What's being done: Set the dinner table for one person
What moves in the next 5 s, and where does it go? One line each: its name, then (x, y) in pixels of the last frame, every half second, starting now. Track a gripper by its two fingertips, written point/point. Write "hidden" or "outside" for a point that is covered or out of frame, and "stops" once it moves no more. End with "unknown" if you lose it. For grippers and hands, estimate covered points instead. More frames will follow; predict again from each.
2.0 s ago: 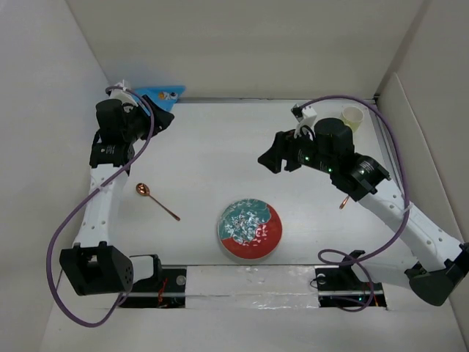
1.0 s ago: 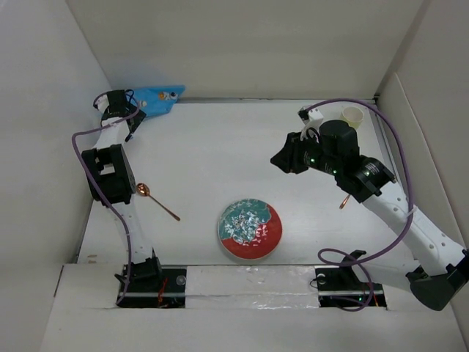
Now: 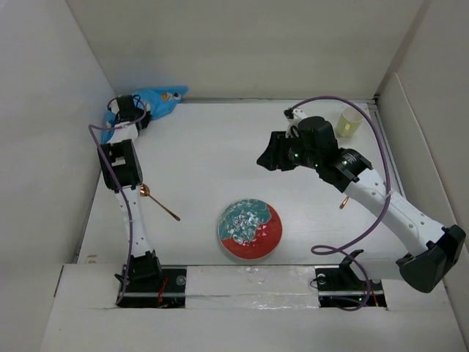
blue patterned placemat: (143, 109) (190, 122) (234, 149) (234, 146) (234, 144) (234, 144) (233, 139) (241, 107) (241, 122) (246, 155) (251, 155)
robot's left gripper: (151, 118)/(152, 116) (198, 94)/(199, 93) (242, 135)/(249, 132) (209, 140)/(225, 136) (204, 186)/(220, 180) (214, 182)/(227, 177) (212, 169)/(214, 169) (185, 92)/(187, 91) (178, 109)/(181, 108) (183, 129)/(195, 126) (193, 159)/(208, 157)
robot's right gripper: (257, 160)/(266, 159) (251, 154)/(265, 153) (281, 153)/(281, 153) (274, 159)/(286, 162) (260, 155)/(273, 160) (250, 145)/(262, 151) (255, 138)/(255, 138) (278, 74)/(278, 74) (297, 111)/(297, 111) (290, 141)/(290, 141) (291, 141)/(291, 141)

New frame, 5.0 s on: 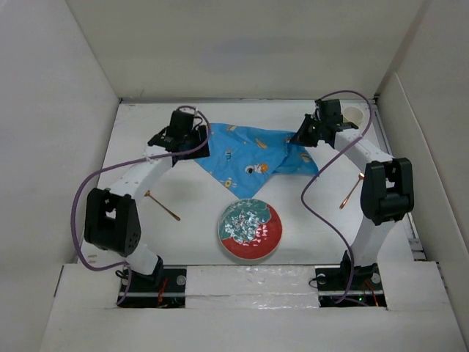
blue patterned placemat: (251, 155) (251, 155) (247, 155) (230, 151) (231, 152) (231, 152) (231, 152) (231, 151) (232, 148) (227, 133) (237, 91)
robot's left gripper: (192, 154)/(207, 152) (203, 172)/(217, 171) (202, 153)/(204, 153) (171, 118)/(183, 115) (185, 174)/(191, 172) (181, 183)/(190, 179) (183, 179)/(187, 177) (184, 165)/(186, 164) (183, 149)/(185, 148) (187, 86)/(189, 84) (142, 72)/(143, 70)
robot's right gripper: (291, 141)/(291, 141) (290, 146)/(290, 146) (287, 151)/(287, 151) (262, 169)/(267, 171) (280, 167)/(280, 167) (292, 191)/(292, 191) (299, 192)/(300, 192) (290, 204)/(298, 208) (280, 202)/(282, 203) (291, 134)/(291, 134) (338, 76)/(338, 76)

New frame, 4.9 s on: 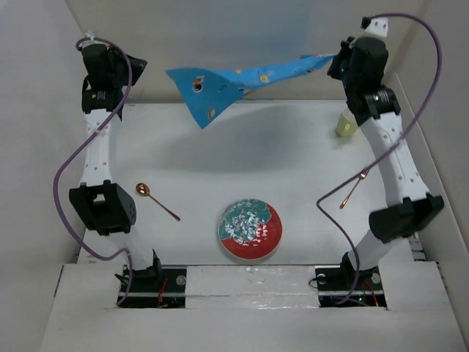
blue patterned placemat: (233, 85) (262, 130) (266, 144) (266, 144) (265, 144) (265, 144) (258, 152) (254, 154) stops
robot's left gripper: (145, 62)/(146, 60) (174, 153)/(176, 151) (193, 156)/(206, 151) (182, 159)/(195, 154) (188, 153)/(192, 151) (189, 156)/(191, 156) (181, 179)/(183, 179) (178, 186)/(180, 185) (176, 190)/(179, 189) (184, 133)/(187, 132) (199, 157)/(202, 156)
robot's right gripper: (337, 58)/(337, 58) (318, 167)/(318, 167) (316, 178)/(322, 179) (311, 177)/(321, 179) (311, 174)/(319, 176) (320, 169)/(328, 174) (323, 176)/(329, 181) (323, 184)/(327, 187) (327, 188)/(328, 189) (342, 131)/(342, 131) (289, 195)/(298, 200)

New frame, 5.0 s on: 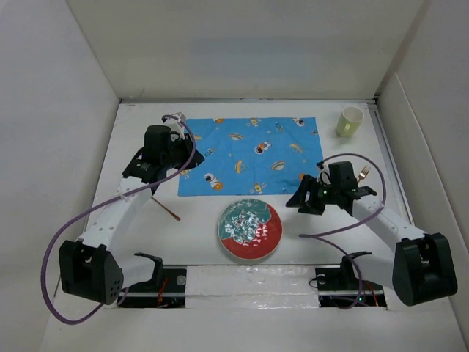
red and teal plate: (250, 229) (249, 229) (248, 223) (250, 188) (245, 146) (245, 152) (248, 156) stops
robot's left gripper: (200, 158)/(203, 157) (202, 159)/(210, 159) (196, 158)/(205, 157) (187, 141)/(197, 140) (190, 147)/(200, 146) (191, 153)/(200, 152) (191, 153)/(200, 152) (198, 149)/(200, 149) (201, 153)/(208, 153) stops
robot's right gripper: (286, 204)/(296, 210) (272, 225)/(279, 229) (270, 226)/(270, 226) (272, 180)/(272, 180) (263, 150)/(264, 150) (263, 157)/(263, 158) (263, 163)/(271, 170) (299, 146)/(299, 146) (359, 111)/(365, 121) (361, 118)/(367, 129) (357, 127)/(357, 127)

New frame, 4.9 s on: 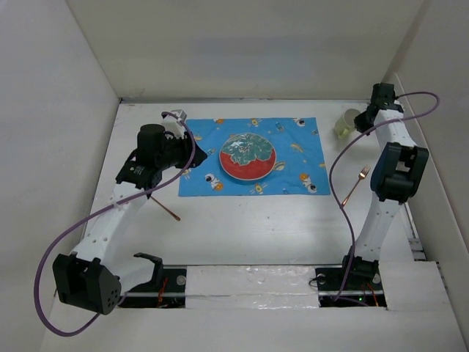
pale green mug: (347, 122) (326, 108) (308, 123) stops
copper fork: (355, 186) (355, 186) (355, 186) (355, 186) (355, 186) (355, 186) (354, 186) (351, 181) (300, 137) (286, 156) (285, 158)
robot's left gripper: (199, 154)/(206, 154) (199, 154)/(206, 154) (198, 154)/(206, 154) (198, 154)/(206, 154) (204, 154)/(206, 154) (208, 157)/(214, 157) (208, 159)/(214, 159) (210, 159)/(215, 159) (202, 154)/(208, 153) (178, 162)/(187, 155) (143, 197)/(151, 187)
robot's right gripper: (359, 128)/(359, 128) (339, 111)/(339, 111) (320, 124)/(320, 124) (317, 109)/(324, 115) (357, 136)/(357, 136) (358, 180)/(365, 188) (356, 183)/(359, 186) (354, 182)/(354, 182) (303, 129)/(303, 129) (287, 154)/(287, 154) (285, 156)/(287, 156)

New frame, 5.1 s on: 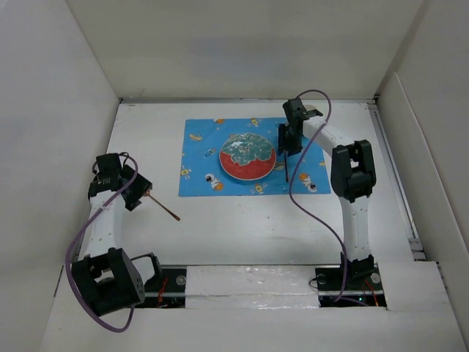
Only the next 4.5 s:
copper spoon: (157, 201) (157, 201) (157, 201) (156, 200) (172, 182) (196, 156) (199, 157) stops
robot's left gripper: (139, 201)/(150, 188) (145, 203)/(154, 192) (151, 208)/(157, 201) (151, 199)/(153, 198) (181, 149)/(184, 148) (195, 153)/(197, 153) (199, 153)/(201, 153) (200, 154)/(203, 155) (199, 150)/(205, 150) (159, 107)/(176, 101)
robot's right gripper: (279, 155)/(287, 155) (266, 137)/(266, 137) (255, 149)/(260, 148) (252, 152)/(257, 152) (268, 155)/(273, 155) (281, 153)/(286, 154) (282, 157)/(288, 157) (281, 160)/(286, 161) (283, 155)/(283, 155) (318, 111)/(330, 115)

